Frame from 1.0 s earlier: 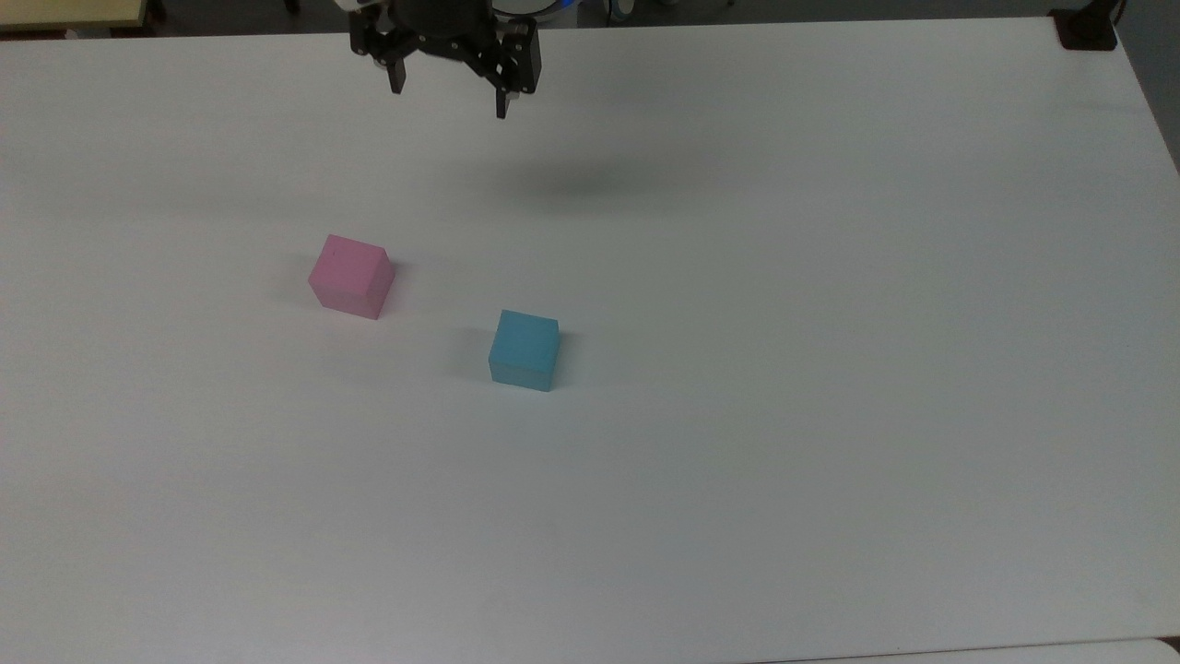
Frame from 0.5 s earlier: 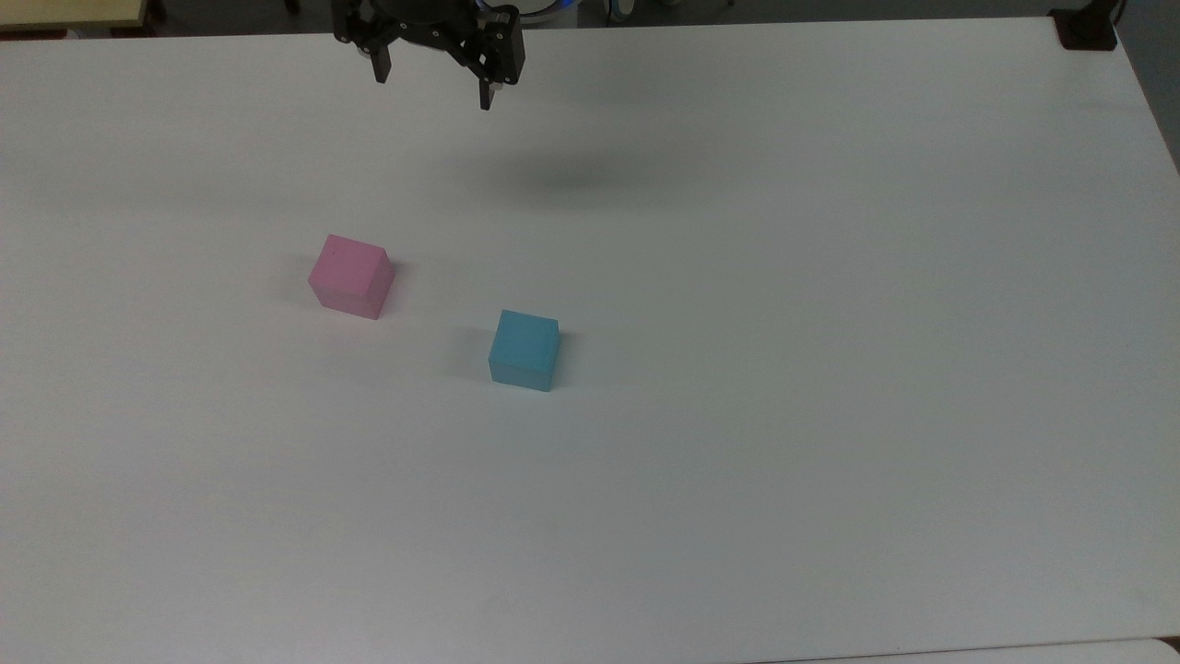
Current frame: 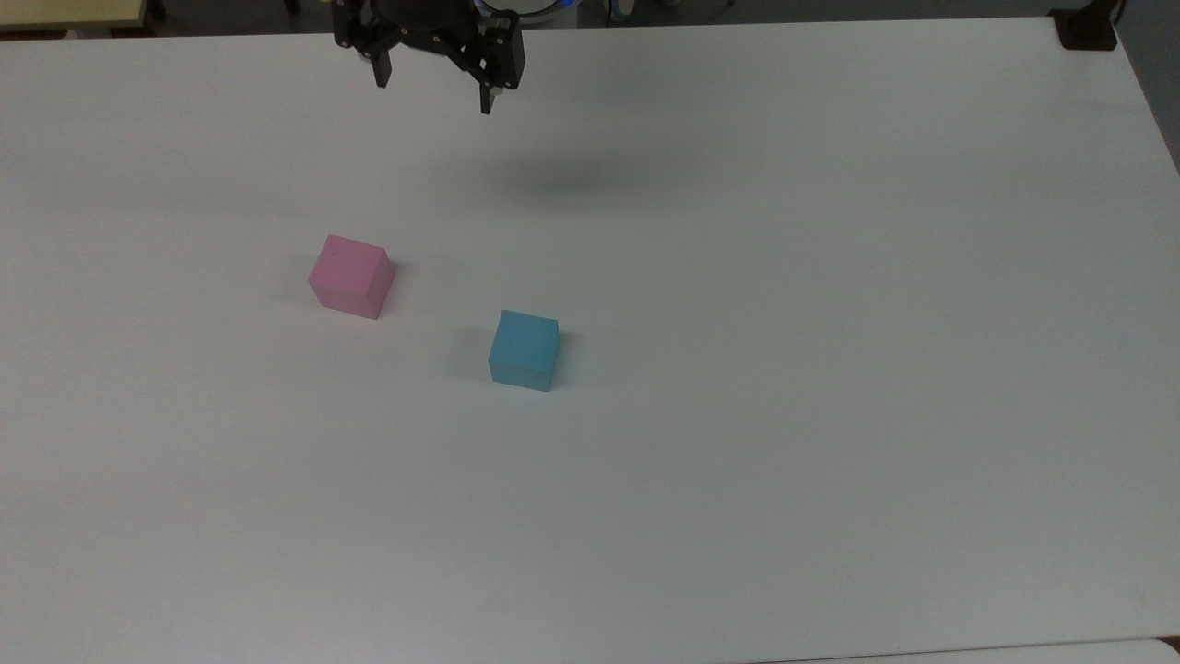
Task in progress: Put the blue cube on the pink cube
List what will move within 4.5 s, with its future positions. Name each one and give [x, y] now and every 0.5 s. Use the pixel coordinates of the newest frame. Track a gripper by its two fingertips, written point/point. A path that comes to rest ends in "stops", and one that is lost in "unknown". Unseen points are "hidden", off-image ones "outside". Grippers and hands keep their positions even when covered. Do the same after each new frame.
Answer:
blue cube: [524, 350] [524, 350] [524, 350] [524, 350] [520, 350] [462, 322] [351, 258] [343, 249] [336, 244] [336, 243]
gripper: [389, 83]/[482, 106] [409, 202]/[499, 219] [457, 312]/[540, 324] [479, 323]/[560, 335] [499, 340]/[552, 347] [438, 301]/[487, 308] [327, 243]/[377, 253] [319, 234]/[371, 245] [249, 186]/[335, 209] [359, 141]/[452, 161]

